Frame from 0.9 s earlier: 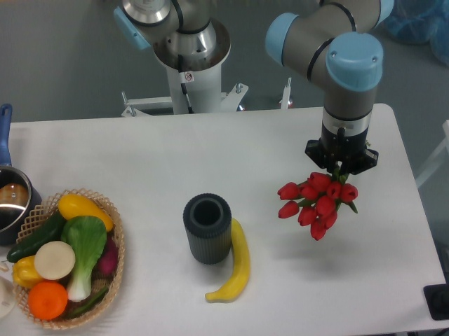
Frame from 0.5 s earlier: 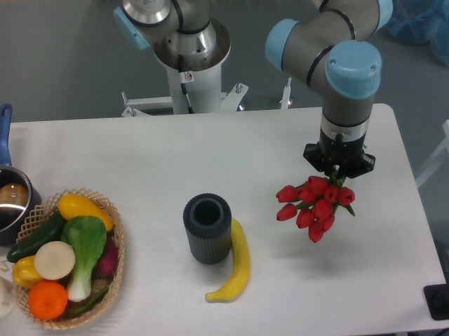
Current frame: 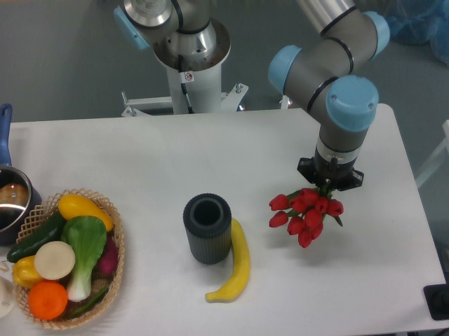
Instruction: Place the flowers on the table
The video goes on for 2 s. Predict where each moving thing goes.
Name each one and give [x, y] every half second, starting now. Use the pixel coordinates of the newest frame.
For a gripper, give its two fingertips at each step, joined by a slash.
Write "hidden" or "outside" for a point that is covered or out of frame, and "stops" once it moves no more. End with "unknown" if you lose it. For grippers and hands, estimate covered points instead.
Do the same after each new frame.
bouquet of red tulips: [311, 209] [301, 218] [300, 215] stops
gripper: [327, 191]/[326, 191] [325, 197]/[307, 192] [339, 196]/[301, 185] [373, 163]/[331, 157] [389, 158]/[348, 146]

